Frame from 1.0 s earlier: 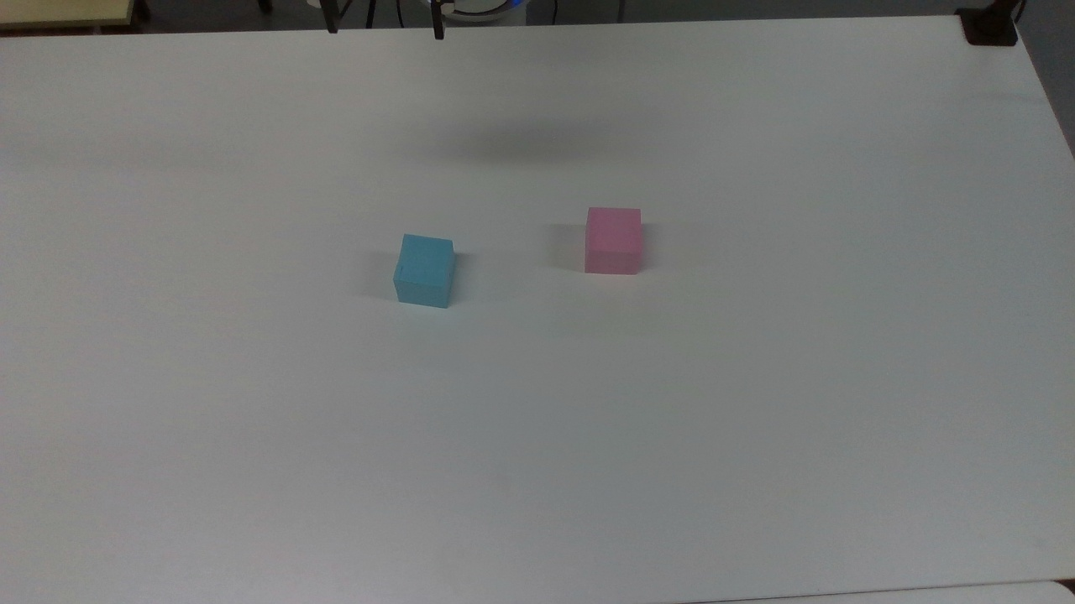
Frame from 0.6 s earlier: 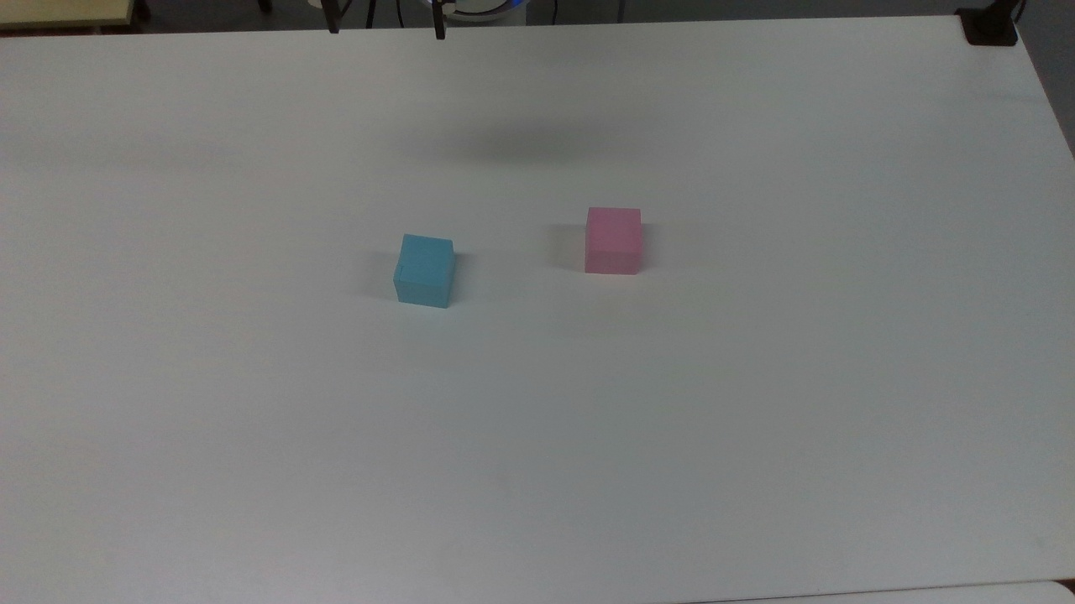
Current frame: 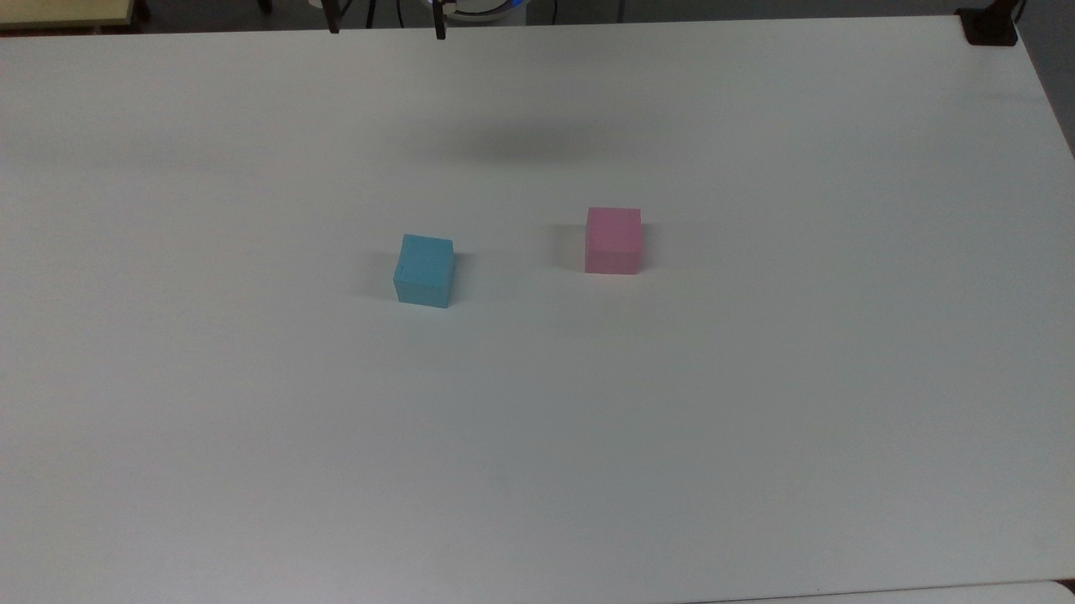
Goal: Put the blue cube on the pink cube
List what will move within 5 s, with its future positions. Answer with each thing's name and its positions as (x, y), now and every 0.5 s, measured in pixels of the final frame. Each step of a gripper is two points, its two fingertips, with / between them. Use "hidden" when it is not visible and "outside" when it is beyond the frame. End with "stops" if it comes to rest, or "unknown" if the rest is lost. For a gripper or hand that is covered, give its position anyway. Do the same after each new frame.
blue cube: (425, 270) (425, 270) (425, 270) (425, 270) (425, 270) (425, 270) (478, 246) (585, 213) (619, 208) stops
robot gripper: (334, 32)/(440, 39) (328, 56)/(432, 52) (343, 146)/(435, 144) (375, 230)/(457, 239) (392, 255)/(470, 266) (385, 257)/(458, 268) (451, 234)/(506, 242) (558, 201)/(611, 207) (593, 196)/(646, 201) (590, 201)/(651, 210) (576, 193)/(656, 209)

